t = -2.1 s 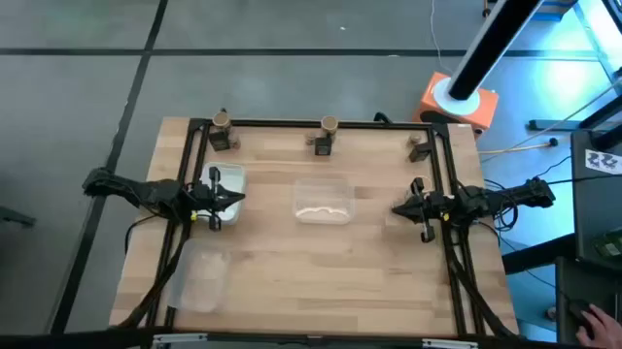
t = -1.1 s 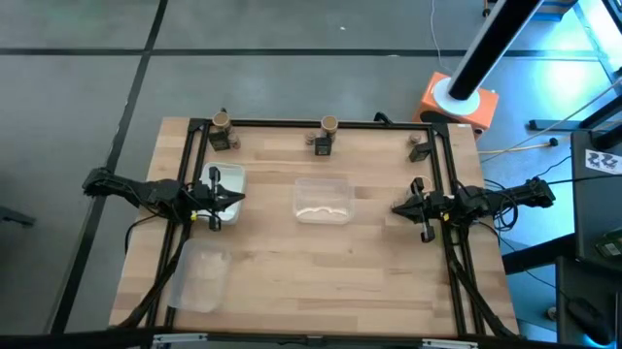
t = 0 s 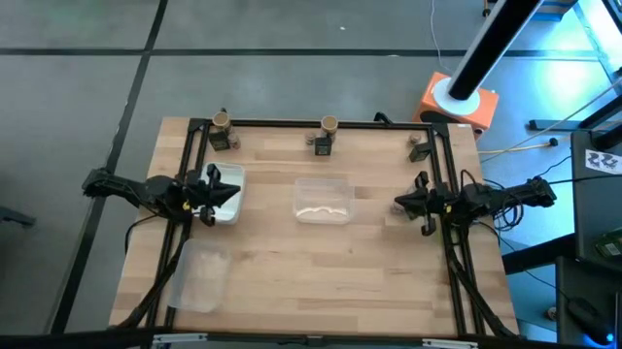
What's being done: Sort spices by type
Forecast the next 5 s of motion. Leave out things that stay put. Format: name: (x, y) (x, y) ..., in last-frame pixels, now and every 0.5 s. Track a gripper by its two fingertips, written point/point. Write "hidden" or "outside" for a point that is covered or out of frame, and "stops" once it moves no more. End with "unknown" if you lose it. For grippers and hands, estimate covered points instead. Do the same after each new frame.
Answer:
small glass spice jar: (398, 207) (398, 207) hidden hidden hidden hidden hidden hidden hidden (352, 182) (343, 184)
robot's right gripper: (395, 200)/(395, 200) (390, 198)/(390, 198) (387, 194)/(387, 194) (387, 208)/(389, 198) (385, 205)/(391, 188) (397, 208)/(403, 191) (398, 212)/(403, 195) (398, 210)/(401, 200) (383, 199)/(385, 188) (360, 187)/(362, 176) (347, 191)/(348, 180)

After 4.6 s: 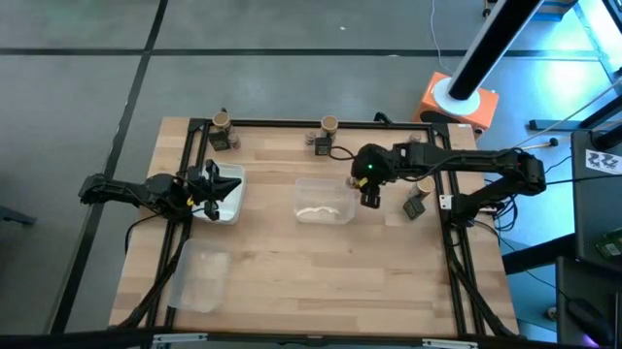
small glass spice jar: (352, 182) (341, 185) hidden hidden hidden hidden hidden hidden (335, 204) stops
robot's left gripper: (241, 181)/(241, 181) (241, 181)/(241, 181) (241, 180)/(241, 180) (241, 180)/(241, 181) (241, 181)/(241, 181) (241, 181)/(241, 181) (241, 180)/(241, 180) (236, 164)/(238, 171) (224, 134)/(237, 143) (227, 120)/(242, 129) (227, 109)/(243, 118)
robot's right gripper: (356, 187)/(358, 176) (344, 191)/(345, 180) (337, 199)/(337, 188) (337, 204)/(338, 194) (339, 206)/(339, 196) (337, 208)/(338, 195) (345, 202)/(346, 187) (354, 198)/(356, 183) (356, 196)/(359, 181) (356, 191)/(360, 175) (356, 189)/(360, 173)

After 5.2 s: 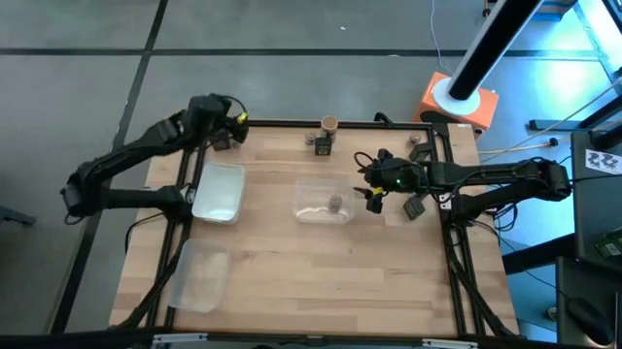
robot's left gripper: (225, 105)/(240, 114) (218, 103)/(233, 111) (215, 104)/(230, 111) (212, 105)/(232, 113) (212, 109)/(233, 118) (213, 113)/(234, 120) (215, 118)/(235, 125) (218, 119)/(232, 125) (215, 110)/(230, 117) (216, 120)/(232, 127) (213, 149)/(227, 158)

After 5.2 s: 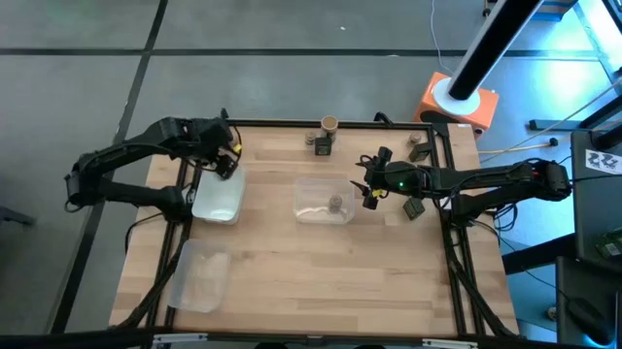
robot's left gripper: (212, 155)/(226, 165) (209, 163)/(223, 172) (211, 167)/(225, 175) (210, 168)/(225, 176) (212, 165)/(228, 174) (232, 152)/(245, 164) (247, 147)/(259, 161) stops
robot's right gripper: (351, 180)/(356, 164) (350, 180)/(356, 165) (350, 180)/(356, 165) (350, 180)/(356, 165) (350, 180)/(356, 165) (352, 178)/(357, 162) (371, 159)/(378, 144) (391, 144)/(398, 129) (401, 145)/(406, 130) (413, 151)/(417, 137) (414, 156)/(416, 141)

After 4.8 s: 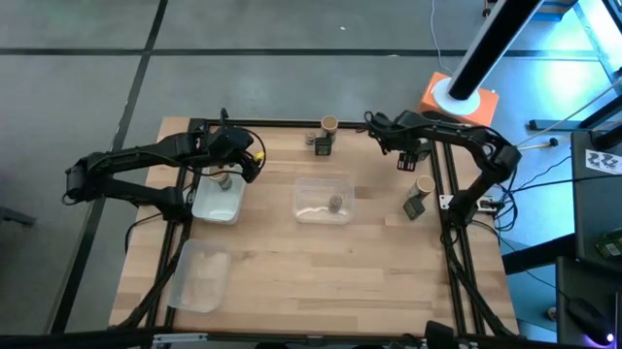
robot's left gripper: (249, 145)/(261, 160) (249, 145)/(261, 160) (251, 148)/(262, 162) (252, 147)/(263, 162) (252, 147)/(263, 162) (252, 147)/(263, 162) (257, 156)/(267, 172) (267, 178)/(274, 196) (281, 213)/(283, 233) (301, 229)/(303, 250) (309, 229)/(313, 250)
robot's right gripper: (414, 154)/(417, 139) (416, 155)/(418, 141) (420, 155)/(423, 141) (425, 158)/(427, 143) (425, 153)/(426, 146) (406, 150)/(407, 142) (381, 160)/(381, 152) (375, 183)/(374, 174) (351, 218)/(352, 208) (332, 241)/(332, 231) (320, 248)/(321, 237)

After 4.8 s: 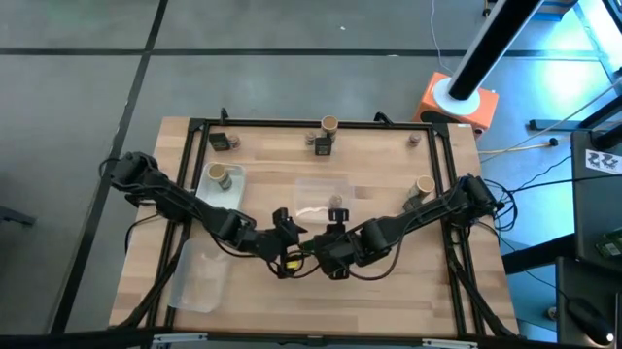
black spice box: hidden hidden hidden hidden hidden (300, 267) (296, 258) (295, 247) (296, 239) (296, 238) (294, 243)
robot's left gripper: (308, 232)/(311, 253) (310, 232)/(313, 253) (310, 236)/(312, 249) (308, 243)/(308, 251) (303, 257)/(302, 266) (297, 266)/(296, 273) (290, 256)/(289, 264) (290, 247)/(290, 256) (292, 238)/(292, 247) stops
robot's right gripper: (323, 245)/(324, 235) (316, 248)/(317, 238) (315, 248)/(316, 238) (324, 256)/(324, 240) (342, 261)/(343, 244) (324, 271)/(324, 253) (316, 261)/(317, 243) (309, 253)/(309, 235) (309, 249)/(309, 230) (297, 251)/(297, 232) (291, 252)/(291, 234)

